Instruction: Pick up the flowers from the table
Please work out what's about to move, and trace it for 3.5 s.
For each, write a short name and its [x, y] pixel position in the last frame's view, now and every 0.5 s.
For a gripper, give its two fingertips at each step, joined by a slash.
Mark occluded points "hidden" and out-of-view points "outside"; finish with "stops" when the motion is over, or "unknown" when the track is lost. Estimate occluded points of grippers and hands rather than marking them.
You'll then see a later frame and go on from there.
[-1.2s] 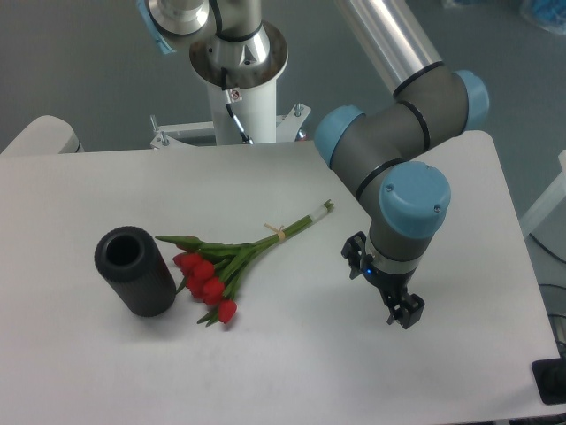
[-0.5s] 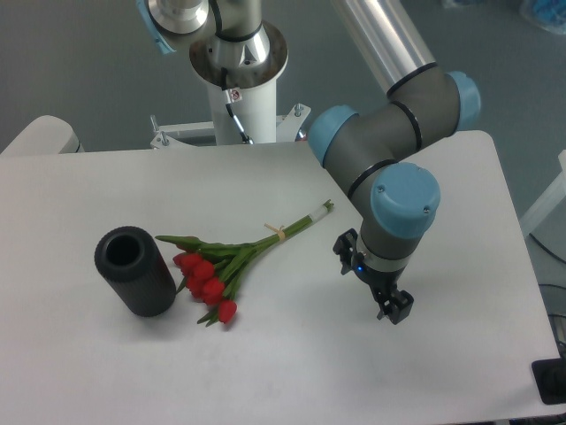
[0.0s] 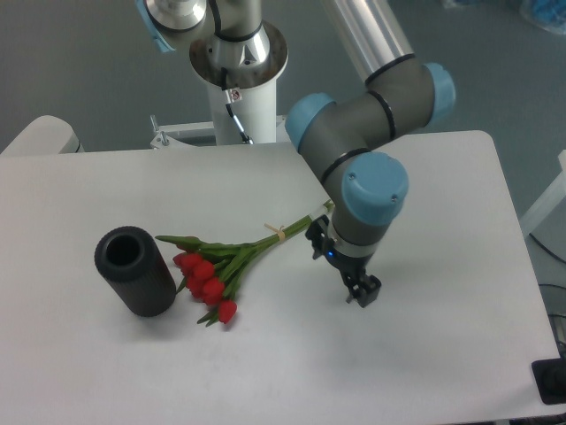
bouquet of red tulips: [239, 260] [239, 260] [239, 260] [239, 260] [243, 264] [254, 273] [279, 292] [304, 312]
gripper: [353, 298]/[322, 259] [303, 272]/[275, 235] [264, 271]/[233, 239] [261, 272]/[231, 242] [248, 261]/[241, 254] [264, 268]/[263, 267] [293, 283]/[292, 283] [313, 310]/[311, 309]

